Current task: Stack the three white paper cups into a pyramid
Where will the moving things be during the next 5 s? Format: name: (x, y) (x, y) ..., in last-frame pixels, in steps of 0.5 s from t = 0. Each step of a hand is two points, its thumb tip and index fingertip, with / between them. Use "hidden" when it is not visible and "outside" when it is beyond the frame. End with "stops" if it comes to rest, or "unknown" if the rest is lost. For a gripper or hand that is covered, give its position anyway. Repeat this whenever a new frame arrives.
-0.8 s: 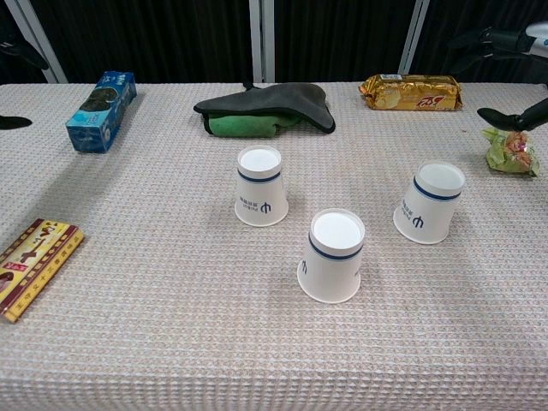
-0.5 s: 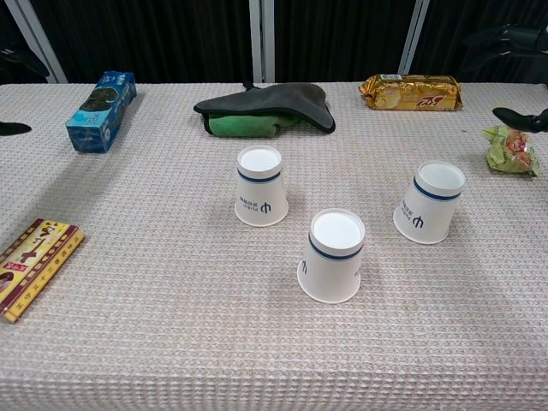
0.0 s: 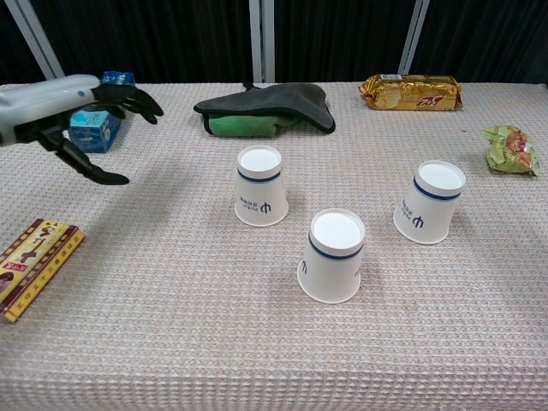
white paper cup with blue stripe: (260, 187) (260, 187) (251, 169) (239, 157) (217, 165) (217, 165) (217, 165) (217, 165) (217, 165) (217, 165) (211, 165)
white paper cup with blue stripe: (429, 203) (429, 203) (429, 203) (429, 203) (429, 203) (429, 203) (425, 194) (378, 159) (304, 155) (276, 161) (262, 166)
left robot hand: (128, 181)/(163, 114) (212, 195)/(247, 131) (219, 177)/(242, 123) (220, 164)/(233, 120) (198, 172)/(213, 122) (150, 161)/(176, 91) (96, 153)/(124, 75) (60, 158)/(89, 72) (46, 168)/(72, 78) (44, 172)/(71, 82) (45, 173)/(72, 83)
right robot hand: outside outside outside outside outside (486, 199)/(444, 128) (446, 195)/(409, 151) (392, 158)/(362, 128) (310, 151)/(288, 120) (278, 158)/(259, 126) (263, 162)/(245, 130)

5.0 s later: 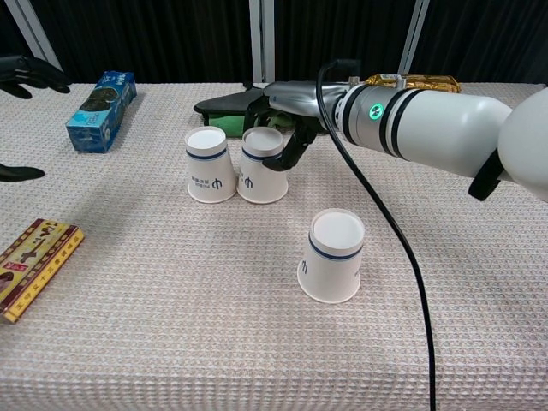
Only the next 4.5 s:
white paper cup with blue stripe: (331, 256) (331, 256) (331, 256) (331, 256) (326, 234) (293, 163) (248, 91) (223, 108) stops
left robot hand: (45, 173)/(72, 83) (43, 172)/(69, 81) (24, 164)/(46, 75) (16, 159)/(37, 72) (10, 158)/(34, 73) (6, 162)/(29, 77) (4, 167)/(26, 81) (1, 173)/(23, 85) (0, 178)/(21, 86) (0, 177)/(13, 88)
right robot hand: (263, 162)/(245, 130) (274, 166)/(242, 106) (386, 207)/(321, 123) (399, 252)/(319, 172) (354, 243)/(294, 197) (304, 164)/(263, 130) (250, 88)/(218, 51) (221, 106)/(191, 80) (223, 106)/(194, 81) (231, 96)/(187, 51)

